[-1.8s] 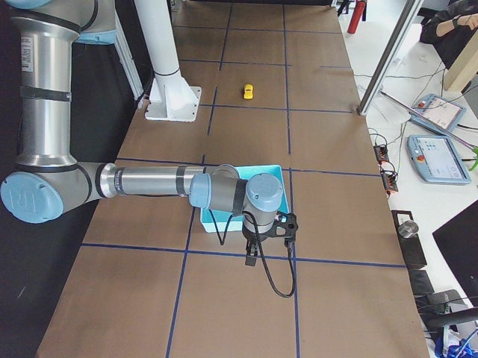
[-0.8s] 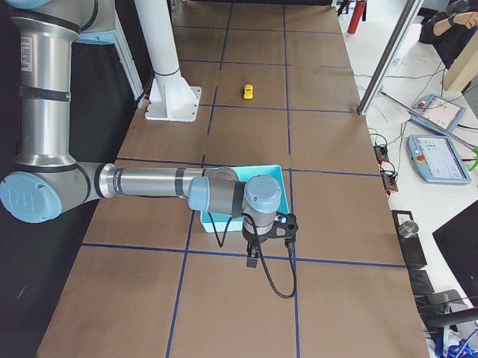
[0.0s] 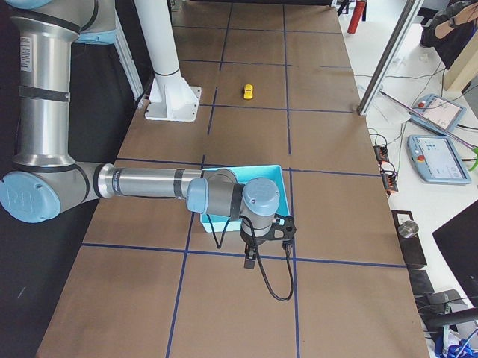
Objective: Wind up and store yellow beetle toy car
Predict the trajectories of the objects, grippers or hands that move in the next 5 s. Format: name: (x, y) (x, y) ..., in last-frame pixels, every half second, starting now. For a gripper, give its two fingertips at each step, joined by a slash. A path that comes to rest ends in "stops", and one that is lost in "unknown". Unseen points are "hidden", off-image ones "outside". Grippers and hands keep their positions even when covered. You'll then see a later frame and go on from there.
robot's left gripper: outside (283, 1)/(277, 6) (286, 23)/(276, 27) (279, 43)/(265, 43) (267, 65)/(252, 64) (260, 80)/(245, 79) (258, 85)/(243, 84) (260, 87)/(245, 87) (260, 89)/(246, 89) stops

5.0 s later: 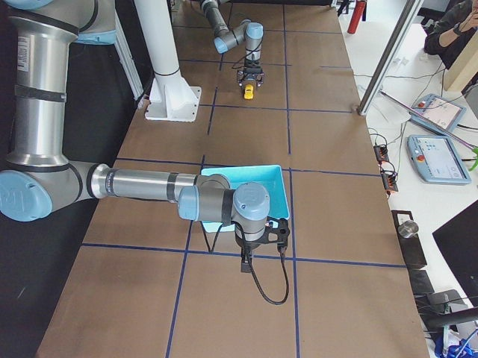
robot's left gripper: (257, 90)/(243, 90) (253, 92)/(241, 92) (250, 93)/(243, 92) (250, 92)/(243, 91) (249, 96)/(241, 96) (248, 100)/(241, 100) (248, 99)/(241, 98) (247, 96)/(240, 95) (246, 93)/(239, 93) stops

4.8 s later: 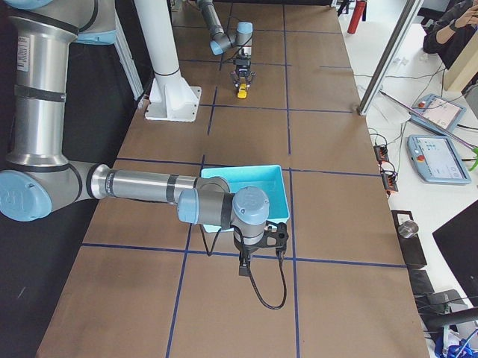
yellow beetle toy car: (242, 90) (241, 100) (239, 112) (237, 130) (235, 148) hidden hidden hidden hidden (235, 154) (235, 154)
robot's left gripper: (246, 92)/(239, 92) (250, 84)/(236, 84) (251, 78)/(236, 78) (250, 73)/(235, 73) (252, 61)/(237, 62) (261, 36)/(247, 40) (269, 2)/(259, 9) outside outside stops
robot's right gripper: (247, 242)/(244, 269) (247, 242)/(244, 269) (247, 242)/(244, 269) (247, 242)/(244, 269) (247, 242)/(244, 269) (248, 236)/(245, 263) (254, 212)/(256, 238) (249, 205)/(257, 230) (250, 234)/(262, 259) (265, 235)/(275, 261) (271, 196)/(275, 220)

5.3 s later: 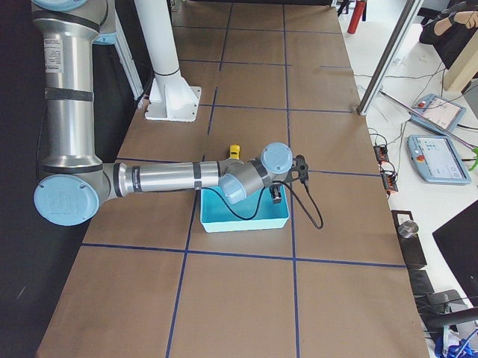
robot's right gripper: (270, 174)/(274, 197) (272, 140)/(279, 161) (267, 109)/(276, 128) (255, 117)/(270, 130) (241, 115)/(258, 123) (229, 130)/(248, 132) (222, 139)/(240, 138) (222, 143)/(240, 142) (224, 148)/(243, 146) stops

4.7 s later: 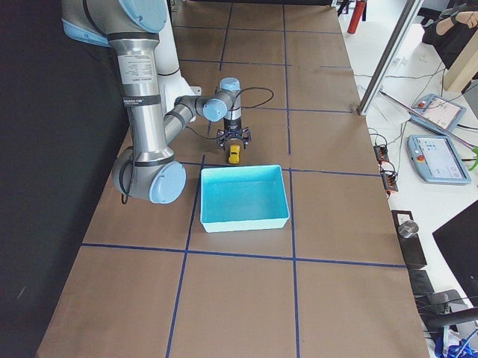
yellow beetle toy car: (235, 154) (235, 154) (236, 153) (237, 152) (239, 154) (243, 162) (247, 171) (249, 179) (247, 185) (246, 192) (244, 196)
robot's right gripper: (225, 150)/(243, 148) (224, 152)/(242, 150) (226, 154)/(240, 153) (230, 154)/(239, 154) (235, 146)/(244, 147) (242, 138)/(252, 138) (245, 158)/(256, 157) (243, 181)/(254, 180) (243, 189)/(253, 188) (241, 193)/(252, 193) (239, 197)/(249, 197)

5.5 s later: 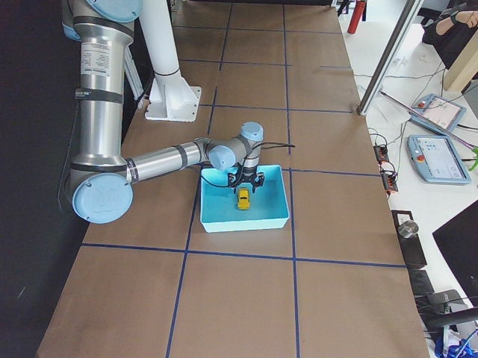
robot's right gripper: (236, 193)/(251, 192) (234, 184)/(254, 183) (239, 179)/(261, 182) (247, 194)/(270, 205) (248, 208)/(265, 229) (253, 206)/(251, 233) (243, 221)/(236, 247) (237, 239)/(231, 265) (236, 244)/(231, 272) stops

